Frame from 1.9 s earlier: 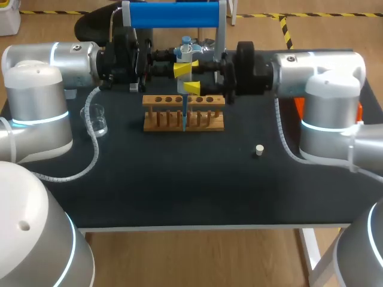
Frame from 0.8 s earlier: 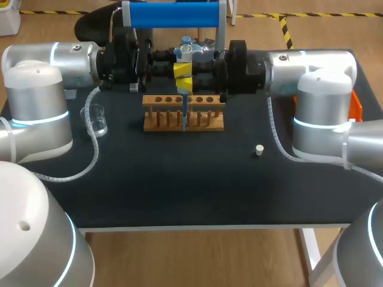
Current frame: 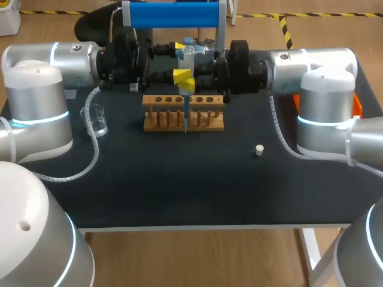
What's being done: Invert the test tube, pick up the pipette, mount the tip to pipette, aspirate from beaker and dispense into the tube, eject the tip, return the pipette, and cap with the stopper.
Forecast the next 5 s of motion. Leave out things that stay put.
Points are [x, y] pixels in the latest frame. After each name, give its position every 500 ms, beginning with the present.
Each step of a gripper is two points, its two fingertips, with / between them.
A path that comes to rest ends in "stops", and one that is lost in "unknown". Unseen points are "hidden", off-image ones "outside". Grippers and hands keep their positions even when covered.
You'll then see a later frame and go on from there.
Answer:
white and blue pipette: [187, 75] [199, 73] [223, 69] [251, 64] [267, 60] [267, 60] [284, 50] [320, 33] [343, 32] [361, 36] [359, 40]
clear pipette tip: [186, 126] [197, 123] [218, 118] [243, 112] [256, 108] [256, 108] [271, 98] [303, 80] [322, 80] [336, 85] [336, 89]
robot's right gripper: [176, 82]/[175, 75] [189, 80]/[187, 73] [214, 77]/[211, 70] [241, 70]/[239, 63] [258, 66]/[256, 60] [258, 66]/[256, 60] [271, 58]/[269, 51] [312, 35]/[311, 28] [342, 34]/[341, 27] [352, 39]/[350, 33] [350, 44]/[348, 38]

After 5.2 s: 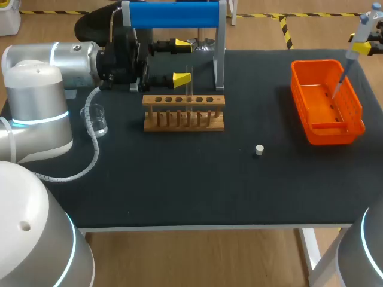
robot's left gripper: [192, 48]/[191, 73] [192, 48]/[191, 73] [192, 48]/[191, 73] [192, 48]/[191, 73] [199, 48]/[199, 72] [240, 20]/[242, 42] [273, 10]/[275, 26] [274, 17]/[274, 19] [299, 12]/[299, 12] [327, 3]/[327, 3] [349, 2]/[349, 2]

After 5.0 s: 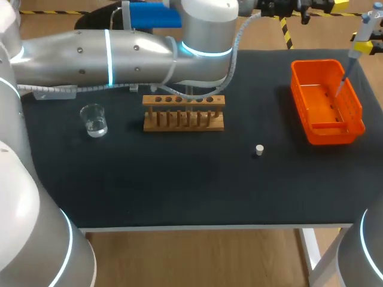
robot's left gripper: [349, 2]/[349, 2] [364, 3]/[364, 3] [369, 6]/[369, 6] [372, 7]/[372, 7] [372, 8]/[372, 8] [372, 9]/[372, 9] [372, 11]/[372, 11] [372, 13]/[372, 13] [373, 14]/[373, 14] stops

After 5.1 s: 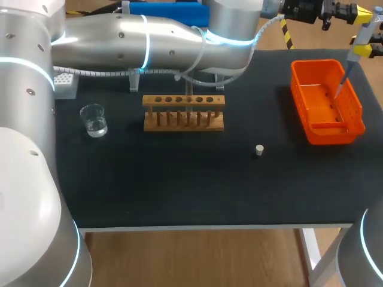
clear pipette tip: [337, 91] [334, 100] [330, 108] stops
robot's left gripper: [373, 16]/[373, 16] [373, 17]/[373, 17] [371, 20]/[371, 20] [371, 17]/[371, 17] [372, 8]/[372, 8] outside/[371, 4] outside/[338, 6] outside/[292, 21] [251, 18]/[255, 40] [215, 32]/[221, 54] [196, 40]/[202, 63]

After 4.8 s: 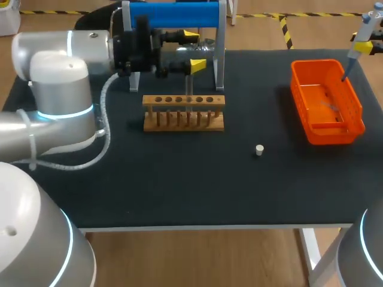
white and blue pipette: [361, 41] [361, 41] [361, 41] [347, 46] [314, 56] [276, 63] [247, 64] [223, 64] [209, 62] [201, 61] [197, 61]
robot's right gripper: [352, 44]/[350, 38] [352, 44]/[350, 38] [352, 44]/[350, 38] [341, 49]/[338, 43] [305, 64]/[302, 57] [266, 70]/[264, 62] [237, 70]/[235, 64] [212, 72]/[210, 65] [198, 69]/[197, 62] [191, 68]/[190, 61] [186, 68]/[185, 61]

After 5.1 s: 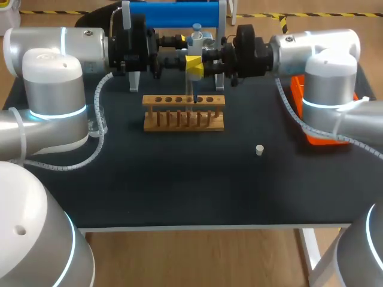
white and blue pipette: [196, 61] [194, 62] [194, 62] [194, 63] [194, 63] [194, 63] [194, 63] [194, 63] [194, 63] [194, 63] [175, 56]
robot's left gripper: [197, 44]/[201, 57] [198, 47]/[199, 53] [198, 47]/[200, 54] [198, 47]/[200, 54] [198, 47]/[200, 54] [198, 47]/[200, 54] [198, 47]/[200, 54] [198, 47]/[200, 54] [198, 47]/[200, 54] [198, 47]/[200, 54] [178, 40]/[180, 46]
robot's right gripper: [185, 68]/[184, 61] [184, 68]/[183, 62] [184, 70]/[181, 57] [211, 69]/[208, 46] [216, 47]/[222, 28] [204, 34]/[215, 15] [200, 32]/[211, 14] [194, 35]/[205, 17] stops

